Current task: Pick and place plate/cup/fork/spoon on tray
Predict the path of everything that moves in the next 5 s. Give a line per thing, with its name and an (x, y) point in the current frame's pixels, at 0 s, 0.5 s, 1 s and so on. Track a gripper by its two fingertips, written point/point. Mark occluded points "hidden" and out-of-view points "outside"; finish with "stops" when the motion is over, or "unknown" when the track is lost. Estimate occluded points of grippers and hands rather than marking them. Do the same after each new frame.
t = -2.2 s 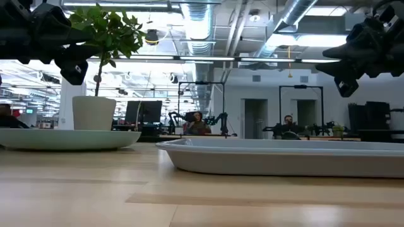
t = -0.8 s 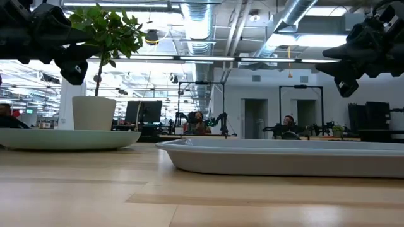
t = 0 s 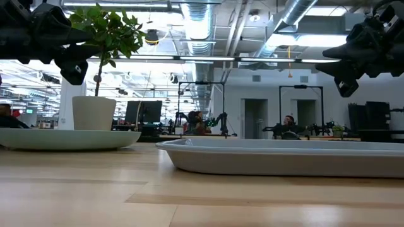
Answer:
robot's left gripper: (99, 51)/(92, 40) (99, 51)/(93, 41) (108, 57)/(106, 46) (109, 64)/(110, 54) (108, 41)/(107, 30) (105, 7)/outside (110, 35)/(112, 26) (64, 22)/(62, 10) (2, 43)/outside outside outside
robot's right gripper: (324, 56)/(317, 70) (324, 56)/(317, 70) (321, 54)/(316, 70) (311, 59)/(311, 75) (312, 26)/(311, 40) (279, 3)/(280, 16) outside/(215, 6) outside outside outside/(178, 3) outside/(179, 7)

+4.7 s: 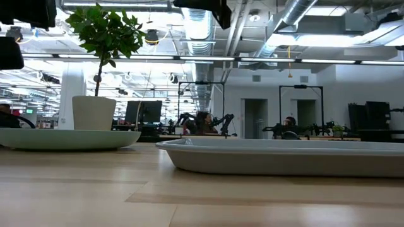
teal cup: hidden hidden hidden (75, 62) (121, 80) (164, 96) (196, 105) (217, 113) (228, 117) stops
robot's left gripper: outside outside outside (76, 76)/(76, 76) (135, 93)/(135, 93) (162, 95)/(162, 95) (191, 111)/(191, 111) (212, 109)/(213, 109) (219, 105)/(224, 100) (209, 62)/(213, 52) outside
robot's right gripper: outside/(178, 6) outside/(179, 7) outside/(182, 16) (191, 6)/(196, 23) outside/(246, 3) outside/(287, 4) outside outside outside/(335, 1) (311, 4)/(313, 20) (252, 62)/(261, 72)

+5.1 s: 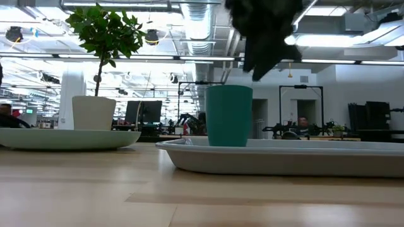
teal cup: (229, 118) (229, 118) (235, 114) (223, 102) (219, 108) (217, 122) (214, 124) stops
robot's left gripper: outside outside outside outside outside outside outside outside outside (50, 52)/(59, 42) (26, 103)/(9, 102)
robot's right gripper: (247, 74)/(257, 83) (243, 93)/(253, 98) (245, 104)/(249, 106) (237, 91)/(237, 92) (229, 93)/(229, 93) (226, 107)/(227, 107) (223, 109)/(225, 109) (221, 108)/(226, 110) (218, 88)/(228, 93) (228, 36)/(237, 47) (233, 35)/(241, 45)

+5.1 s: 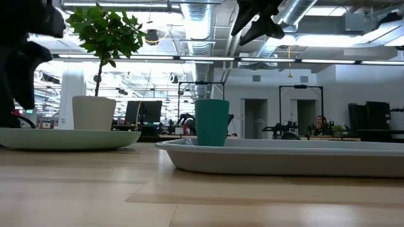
pale green plate: (64, 139) (64, 139) (58, 140) (58, 140) (56, 140) (52, 139) (62, 103) (88, 62) (121, 31) (139, 20) (154, 13)
robot's left gripper: (31, 110)/(12, 113) (16, 144)/(0, 155) (11, 110)/(10, 110) (32, 108)/(15, 109) (3, 143)/outside outside (17, 87)/(17, 87) (18, 27)/(18, 27) outside outside outside
robot's right gripper: (233, 35)/(241, 45) (233, 33)/(241, 43) (235, 32)/(243, 42) (238, 34)/(244, 43) (238, 34)/(244, 43) (238, 34)/(244, 43) (238, 34)/(244, 43) (239, 28)/(245, 39) (244, 7)/(247, 21) (238, 19)/(244, 30) (230, 12)/(236, 26)

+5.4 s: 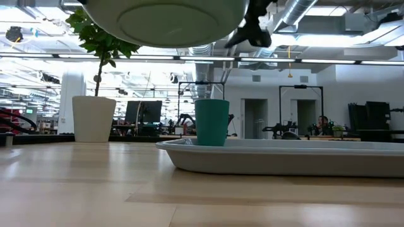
pale green plate: (166, 8) (168, 10) (170, 10) (182, 14) (205, 30) (294, 43) (304, 78) (294, 126) (278, 137) (275, 138) (273, 138)
robot's left gripper: (87, 2)/(87, 2) (89, 2)/(89, 2) outside/(93, 0) outside outside outside (92, 19)/(102, 5) (87, 35)/(99, 21) stops
robot's right gripper: (216, 29)/(228, 49) (221, 37)/(226, 45) (224, 44)/(224, 44) (227, 48)/(227, 48) (244, 55)/(244, 55) (327, 58)/(327, 58) (351, 89)/(352, 90) (343, 113)/(344, 114) (332, 132)/(334, 132) (326, 131)/(327, 132) (327, 145)/(328, 145)

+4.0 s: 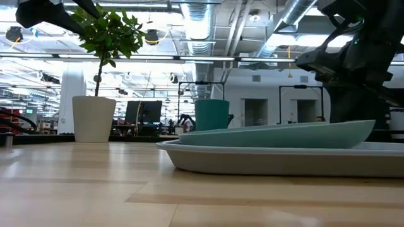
robot's left gripper: (88, 35)/(100, 20) (88, 34)/(100, 19) (88, 34)/(100, 19) (88, 34)/(100, 19) (89, 34)/(101, 19) (89, 34)/(101, 19) (89, 34)/(101, 19) (88, 34)/(100, 19) (88, 40)/(102, 27) (89, 44)/(103, 32) (88, 44)/(103, 32)
robot's right gripper: (332, 132)/(334, 132) (326, 131)/(327, 132) (327, 145)/(328, 145) (325, 146)/(330, 148) (321, 144)/(335, 150) (315, 139)/(340, 150) (298, 88)/(318, 104) (281, 79)/(295, 90) (279, 110)/(288, 112) (273, 132)/(281, 132) (283, 148)/(289, 148)

